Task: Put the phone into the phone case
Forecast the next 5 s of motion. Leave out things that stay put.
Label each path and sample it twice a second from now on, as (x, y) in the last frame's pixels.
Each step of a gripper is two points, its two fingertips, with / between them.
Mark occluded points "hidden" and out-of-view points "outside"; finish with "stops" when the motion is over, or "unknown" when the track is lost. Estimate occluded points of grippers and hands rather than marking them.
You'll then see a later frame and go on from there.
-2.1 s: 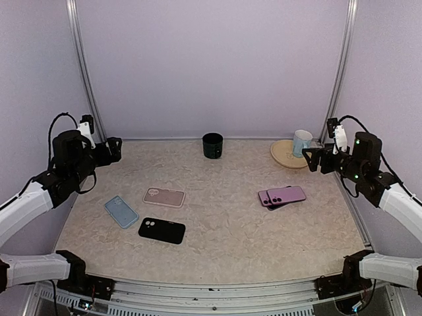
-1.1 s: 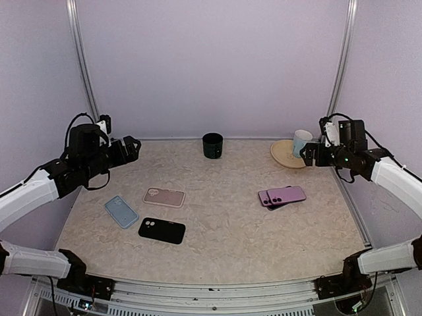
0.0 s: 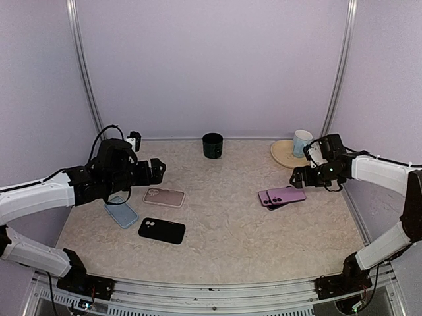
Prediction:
robot's left gripper: (139, 169)/(165, 167) (150, 175)/(176, 174) (158, 180)/(184, 181) (201, 178)/(226, 181) (230, 180)/(253, 183) (242, 185)/(263, 188) (254, 180)/(272, 183) (262, 182)/(279, 183) (263, 190)/(279, 189) (266, 190)/(282, 189) (268, 189)/(284, 188)
robot's right gripper: (291, 181)/(312, 181) (289, 180)/(310, 182) (288, 181)/(309, 183) (287, 186)/(307, 190) (290, 187)/(307, 194) (290, 188)/(303, 197) (293, 189)/(304, 201) (293, 188)/(303, 200) stops

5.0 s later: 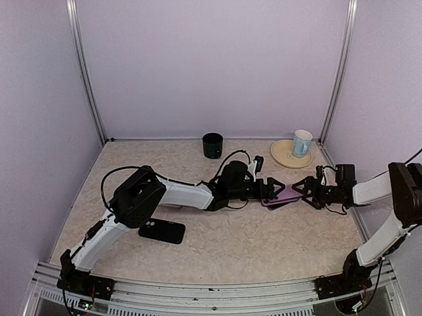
pink phone with black screen: (285, 193) (284, 192) (282, 191) (281, 190) (280, 190) (280, 190) (280, 190) (279, 191) (277, 192) (274, 193) (271, 192)
robot's left gripper: (268, 189)/(284, 188) (269, 190)/(284, 189) (271, 192)/(286, 192) (272, 193)/(287, 194) (255, 182)/(271, 180) (259, 180)/(274, 179) (261, 188)/(277, 187) (261, 190)/(276, 188) (255, 190)/(272, 188) (247, 194)/(264, 189) (251, 203)/(267, 195)
robot's right gripper: (294, 186)/(303, 197) (294, 181)/(301, 192) (293, 182)/(297, 194) (292, 182)/(295, 194) (294, 177)/(299, 189) (292, 172)/(299, 184) (288, 173)/(295, 184) (287, 175)/(292, 186) (286, 174)/(292, 185) (282, 179)/(289, 189) (282, 181)/(290, 190)

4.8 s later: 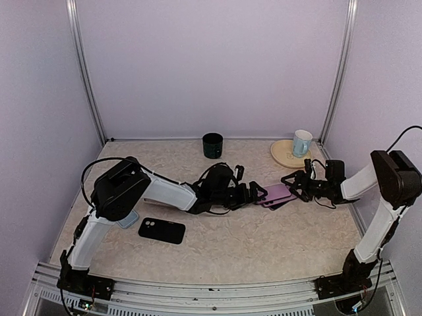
pink phone with black screen: (272, 193) (270, 192) (268, 191) (269, 190) (269, 188) (270, 189) (275, 186) (265, 195) (254, 202) (246, 206) (244, 211)
robot's left gripper: (249, 201)/(266, 194) (253, 202)/(266, 194) (253, 197)/(263, 190) (253, 198)/(257, 195) (256, 194)/(257, 193) (255, 195)/(256, 195) (259, 188)/(259, 189) (241, 193)/(241, 195) (231, 198)/(230, 201) (226, 201)/(226, 203) (223, 204)/(222, 206)
robot's right gripper: (282, 180)/(289, 190) (280, 182)/(288, 191) (279, 183)/(287, 191) (279, 183)/(287, 191) (279, 183)/(288, 191) (284, 169)/(292, 177) (286, 163)/(295, 164) (269, 181)/(274, 174) (257, 200)/(262, 188) (249, 216)/(251, 206) (248, 216)/(249, 213)

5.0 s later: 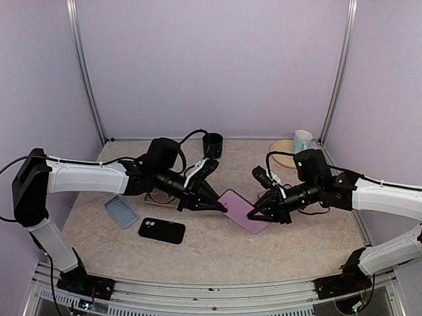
pink phone with black screen: (243, 211) (241, 215) (241, 202) (241, 187) (242, 181) (243, 182) (244, 179) (242, 177) (242, 176) (240, 176) (237, 175)
robot's left gripper: (223, 204)/(222, 207) (223, 191)/(218, 207) (209, 165)/(210, 183) (207, 158)/(217, 154) (213, 166)/(224, 157) (223, 176)/(233, 165) (228, 175)/(235, 165) (229, 170)/(232, 164) (228, 171)/(229, 168) (227, 171)/(227, 168) (224, 168)/(225, 166)
robot's right gripper: (248, 216)/(248, 214) (246, 218)/(247, 217) (252, 199)/(252, 198) (252, 182)/(253, 181) (249, 186)/(250, 184) (248, 187)/(249, 185) (247, 183)/(247, 182) (247, 181)/(248, 180) (246, 182)/(247, 181) (244, 185)/(245, 180) (242, 186)/(254, 162)

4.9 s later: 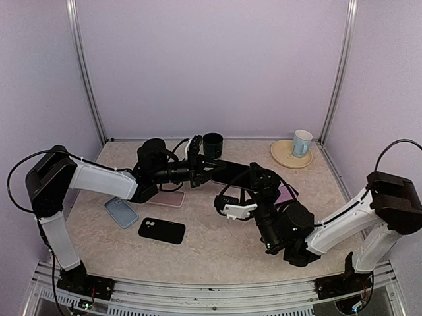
pink phone with black screen: (237, 175) (233, 173) (227, 174) (220, 177) (220, 171) (222, 173) (223, 173) (225, 172) (228, 174) (233, 179) (235, 182)
robot's left gripper: (224, 168)/(225, 166) (220, 165)/(220, 163) (213, 163)/(213, 163) (205, 167)/(205, 167) (204, 162)/(203, 162) (207, 165)/(207, 164) (208, 164)/(207, 163) (205, 164)/(204, 161) (186, 163)/(191, 155) (156, 170)/(170, 159) (146, 181)/(163, 169)
robot's right gripper: (243, 186)/(252, 165) (238, 194)/(258, 158) (244, 189)/(261, 159) (243, 175)/(252, 163) (231, 178)/(234, 177) (228, 177)/(229, 178) (228, 178)/(228, 178) (229, 177)/(229, 177) (234, 177)/(234, 177) (238, 183)/(238, 183) (239, 186)/(240, 186)

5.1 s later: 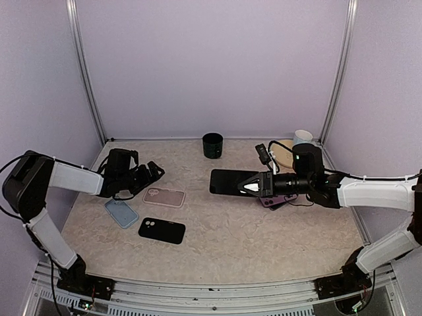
pink phone with black screen: (235, 182) (235, 182) (233, 182) (232, 184) (231, 184) (230, 186) (229, 192) (227, 193) (224, 194) (222, 195) (218, 197)
translucent pink phone case: (164, 197) (164, 197) (168, 198) (178, 199) (192, 200) (204, 200) (210, 201) (213, 202) (213, 203) (213, 203) (214, 206)
robot's left gripper: (146, 183)/(163, 172) (143, 188)/(161, 177) (145, 191)/(163, 181) (161, 196)/(179, 186) (177, 197)/(194, 188) (184, 196)/(202, 187) (191, 197)/(207, 188) (192, 196)/(209, 188) stops
robot's right gripper: (239, 186)/(240, 186) (239, 186)/(240, 186) (238, 185)/(239, 185) (233, 189)/(234, 189) (231, 191)/(231, 191) (232, 186)/(233, 187) (231, 194)/(232, 194) (231, 193)/(231, 193) (228, 195)/(228, 196) (224, 197)/(225, 198) (221, 199)/(222, 200)

